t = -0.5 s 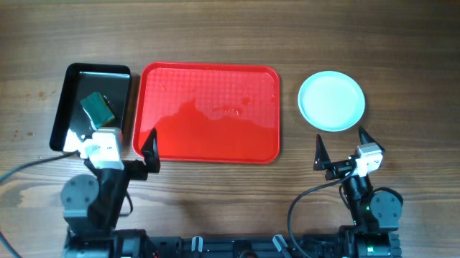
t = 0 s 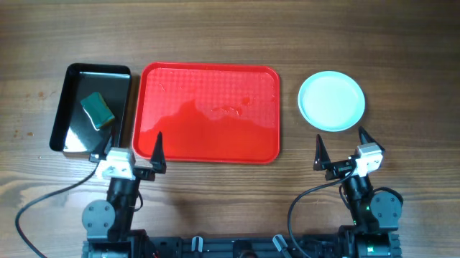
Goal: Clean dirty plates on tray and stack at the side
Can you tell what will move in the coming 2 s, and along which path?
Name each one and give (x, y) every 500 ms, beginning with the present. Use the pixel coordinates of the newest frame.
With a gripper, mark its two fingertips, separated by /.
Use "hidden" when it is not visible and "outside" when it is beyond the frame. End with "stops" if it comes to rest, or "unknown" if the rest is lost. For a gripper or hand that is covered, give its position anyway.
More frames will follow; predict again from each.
robot's left gripper: (117, 127)/(159, 133) (125, 133)/(164, 140) stops

